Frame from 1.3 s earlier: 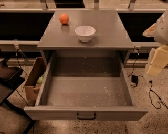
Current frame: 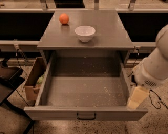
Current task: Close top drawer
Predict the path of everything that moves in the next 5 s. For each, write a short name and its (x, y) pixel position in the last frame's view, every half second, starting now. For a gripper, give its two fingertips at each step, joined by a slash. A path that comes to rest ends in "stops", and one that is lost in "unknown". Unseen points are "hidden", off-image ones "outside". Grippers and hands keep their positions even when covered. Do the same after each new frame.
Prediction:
grey top drawer with black handle: (86, 85) (86, 85) (86, 85) (86, 85) (86, 83) (86, 81) (86, 79) (86, 75) (86, 73) (86, 72) (86, 69)
robot gripper with yellowish fingers: (131, 110)/(128, 105) (128, 125)/(126, 120) (123, 132)/(122, 126) (116, 127)/(117, 122) (113, 118)/(114, 113) (111, 114)/(113, 109) (111, 110)/(112, 105) (111, 104)/(112, 99) (109, 100)/(110, 95) (106, 96)/(108, 92) (106, 92)/(107, 87)

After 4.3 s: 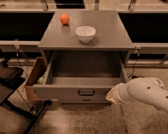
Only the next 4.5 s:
grey top drawer with black handle: (86, 72) (86, 70) (86, 67) (86, 64) (86, 62) (86, 60) stops
robot gripper with yellowish fingers: (107, 98)/(108, 93) (106, 93)/(107, 89) (106, 89)/(107, 84) (105, 84)/(106, 79) (103, 79)/(105, 75) (103, 76)/(105, 71) (103, 74)/(105, 69) (102, 74)/(104, 70) (101, 79)/(102, 75) (100, 85)/(102, 81)

